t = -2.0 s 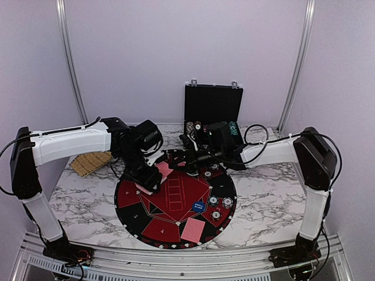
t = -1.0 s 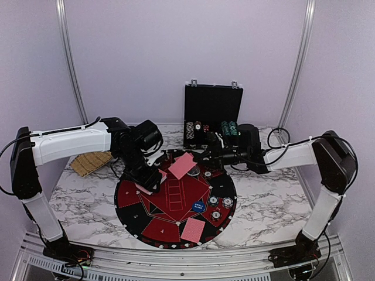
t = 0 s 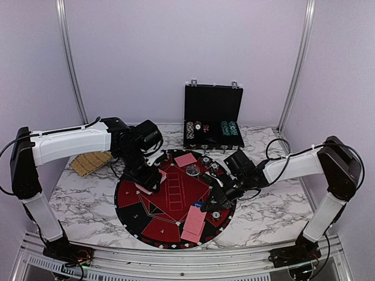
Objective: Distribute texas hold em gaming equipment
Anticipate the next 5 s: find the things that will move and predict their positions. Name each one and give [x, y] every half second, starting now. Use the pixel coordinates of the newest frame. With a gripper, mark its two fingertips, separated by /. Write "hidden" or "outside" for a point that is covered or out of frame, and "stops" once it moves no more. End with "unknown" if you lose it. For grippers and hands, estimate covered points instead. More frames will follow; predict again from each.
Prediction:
red-backed playing card: [195, 220] [195, 225] [196, 226] stops
right gripper: [201, 208]/[202, 211] [202, 213]/[203, 215] [203, 214]/[205, 216] [197, 201]/[208, 205] [180, 173]/[190, 180] [175, 169]/[184, 176] [170, 167]/[178, 175] [165, 167]/[173, 175] [159, 169]/[168, 178] [157, 171]/[166, 181] [160, 172]/[166, 176]

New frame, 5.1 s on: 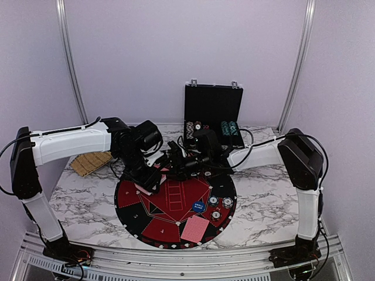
deck of red-backed cards: [151, 181] [151, 181] [151, 181] [151, 181] [150, 181] [149, 182] [144, 182] [140, 178] stops
red-backed playing card: [155, 175] [157, 173] [159, 173] [159, 173] [159, 172] [159, 171] [167, 157] [156, 150] hidden hidden hidden
left gripper: [156, 192]/[148, 183] [156, 192]/[148, 183] [156, 192]/[148, 183] [156, 192]/[148, 183] [155, 192]/[147, 184] [154, 193]/[146, 184] [150, 193]/[142, 184] [146, 189]/[137, 180] stops
right gripper: [161, 172]/[166, 176] [163, 167]/[166, 171] [165, 164]/[170, 168] [166, 165]/[169, 168] [166, 166]/[168, 168] [168, 165]/[168, 167] [176, 152]/[176, 153] [160, 148]/[161, 150] [143, 161]/[145, 164] [143, 158]/[149, 166] [156, 151]/[164, 160]

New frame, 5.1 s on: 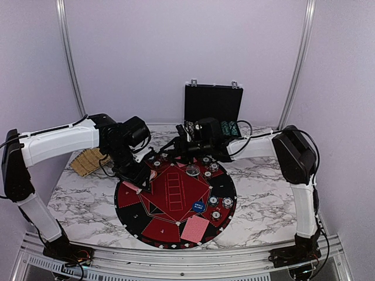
red-backed playing card: [139, 177] [144, 180] [144, 179] [145, 179] [145, 179] [148, 177] [150, 174] [153, 172] [153, 172] [158, 169] [168, 159]
right gripper: [161, 149]/[168, 158] [166, 163]/[172, 172] [161, 167]/[168, 176] [155, 170]/[164, 180] [153, 170]/[162, 179] [156, 169]/[161, 176] [157, 167]/[161, 172] [158, 166]/[160, 168] [160, 166]/[161, 169] [165, 163]/[166, 165] [177, 154]/[178, 155]

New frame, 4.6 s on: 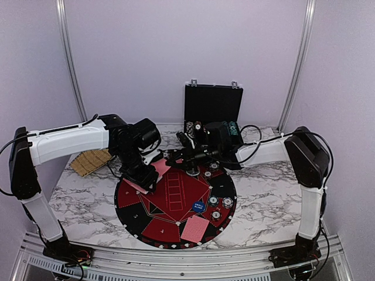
red-backed playing card: [158, 169] [170, 158] [180, 155] [184, 155] [185, 158] stops
right gripper: [165, 163]/[166, 164] [179, 152]/[179, 154] [187, 150]/[187, 152] [189, 151]/[190, 153] [190, 149]/[194, 153] [189, 146]/[196, 153] [182, 154]/[192, 161] [172, 163]/[182, 172] [163, 167]/[172, 175] [155, 171]/[164, 181] [154, 173]/[161, 182]

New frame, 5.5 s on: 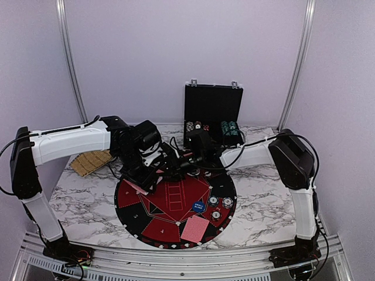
deck of red-backed cards: [144, 181] [144, 181] [144, 181] [144, 181] [144, 183] [143, 183] [139, 179] [136, 178] [134, 178] [133, 178] [137, 181]
red-backed ace card: [148, 177] [150, 175] [152, 174] [153, 172] [163, 164] [175, 159] [189, 164] hidden hidden [178, 180] [178, 180]
red-backed playing card: hidden hidden hidden hidden hidden [143, 182] [139, 177] [136, 177] [134, 177] [134, 177] [138, 180]
left gripper: [152, 193]/[143, 183] [152, 193]/[143, 183] [152, 193]/[143, 183] [152, 193]/[143, 183] [151, 194]/[142, 185] [149, 193]/[141, 185] [145, 189]/[136, 180] [142, 189]/[133, 180] [140, 189]/[131, 180] [139, 190]/[131, 180] [143, 192]/[135, 183]
right gripper: [156, 172]/[161, 176] [156, 169]/[161, 173] [159, 168]/[160, 170] [161, 166]/[162, 168] [171, 158]/[172, 160] [183, 152]/[184, 154] [195, 157]/[196, 159] [194, 172]/[195, 173] [184, 175]/[185, 176] [176, 175]/[179, 175] [172, 170]/[178, 173]

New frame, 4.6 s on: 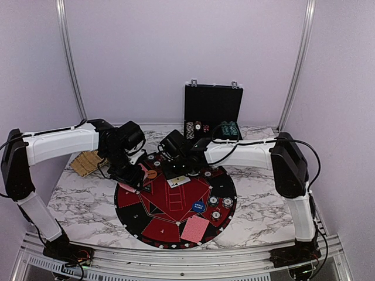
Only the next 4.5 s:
deck of red-backed cards: [133, 178] [139, 182] [143, 183] stops
red-backed playing card: [134, 177] [139, 181] [144, 182] [145, 182] [145, 182] [145, 182] [147, 180] [149, 178] [150, 176] [151, 176]
left gripper: [139, 190]/[131, 180] [145, 193]/[136, 184] [150, 194]/[141, 185] stops
right gripper: [175, 175]/[179, 175] [170, 168]/[178, 173] [161, 168]/[169, 176] [156, 175]/[164, 183] [154, 175]/[163, 184] [153, 177]/[161, 185] [154, 175]/[161, 182] [155, 173]/[162, 179] [157, 171]/[161, 175] [158, 170]/[161, 173]

